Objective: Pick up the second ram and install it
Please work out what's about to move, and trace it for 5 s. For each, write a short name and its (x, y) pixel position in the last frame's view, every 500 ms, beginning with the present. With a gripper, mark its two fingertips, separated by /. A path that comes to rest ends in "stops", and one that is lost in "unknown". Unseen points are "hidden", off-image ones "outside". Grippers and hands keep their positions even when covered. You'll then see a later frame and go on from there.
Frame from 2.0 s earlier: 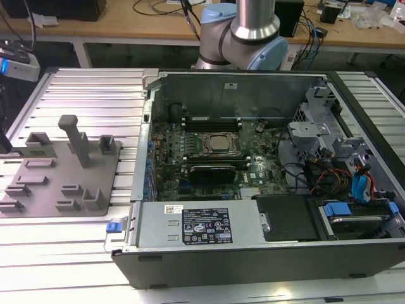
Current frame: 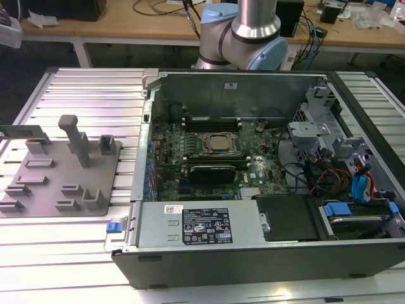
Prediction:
green RAM stick: (18, 132) (16, 122) (14, 111) (12, 101) (13, 97) (16, 97) (19, 96) (22, 96) (26, 96) (29, 96) (33, 96)
gripper: outside outside outside outside outside outside outside outside outside (6, 109)/(6, 109) (13, 109)/(13, 109)

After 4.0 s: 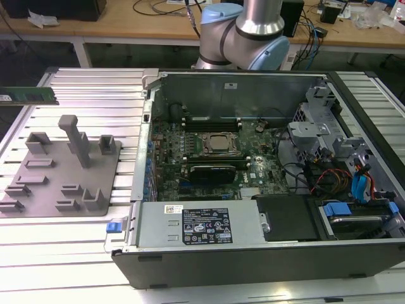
green RAM stick: (26, 96) (29, 96) (33, 96) (36, 96) (46, 96) (56, 96) (66, 96) (78, 96) (99, 96) (121, 97) (143, 97)
gripper: outside (6, 109)/(6, 109) (13, 109)/(13, 109) (22, 109)/(22, 109) (33, 108)/(33, 108) (46, 108)/(46, 108) (57, 108)/(57, 108) (73, 108)/(73, 108) (92, 108)/(92, 108) (112, 108)/(112, 108) (135, 108)/(135, 108)

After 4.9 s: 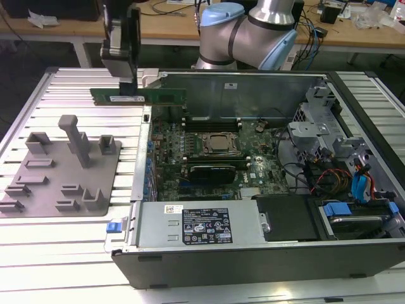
green RAM stick: (139, 97) (161, 97) (183, 98) (205, 98) (217, 101) (223, 105) (229, 110) (230, 113) (229, 115) (228, 116) (226, 116)
gripper: (130, 108)/(130, 108) (155, 108)/(155, 108) (178, 108)/(178, 108) (199, 108)/(199, 108) (213, 109)/(213, 109) (217, 111)/(217, 111) (220, 118)/(220, 118) (221, 121)/(221, 121) (220, 123)/(220, 123) stops

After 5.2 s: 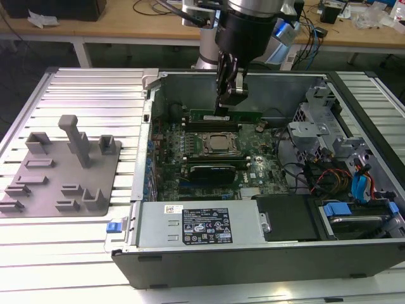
green RAM stick: (226, 117) (224, 118) (223, 122) (220, 127) (218, 128) (217, 131) (217, 133) (217, 134) (217, 134) (217, 136) (217, 138)
gripper: (217, 124)/(217, 124) (215, 126)/(215, 126) (215, 129)/(215, 129) (212, 134)/(212, 134) (209, 135)/(209, 135) (208, 137)/(208, 137) (208, 140)/(208, 140) stops

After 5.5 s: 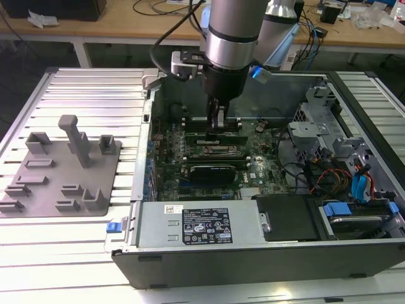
green RAM stick: (216, 141) (216, 144) (216, 147) (216, 150) (216, 152) stops
gripper: (208, 147)/(208, 147) (208, 151)/(208, 151) (207, 155)/(207, 155) (208, 157)/(208, 157) (209, 159)/(209, 159) stops

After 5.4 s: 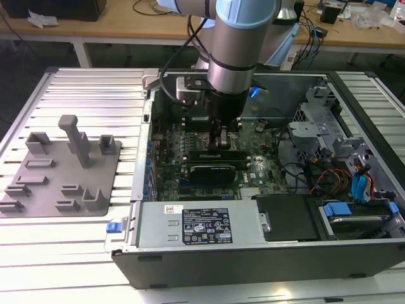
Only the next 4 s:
gripper: (211, 161)/(211, 161) (211, 161)/(211, 161) (211, 161)/(211, 161) (210, 161)/(210, 161) (210, 161)/(210, 161) (210, 162)/(210, 162) (210, 161)/(210, 163) (210, 157)/(210, 160) (212, 153)/(212, 155)

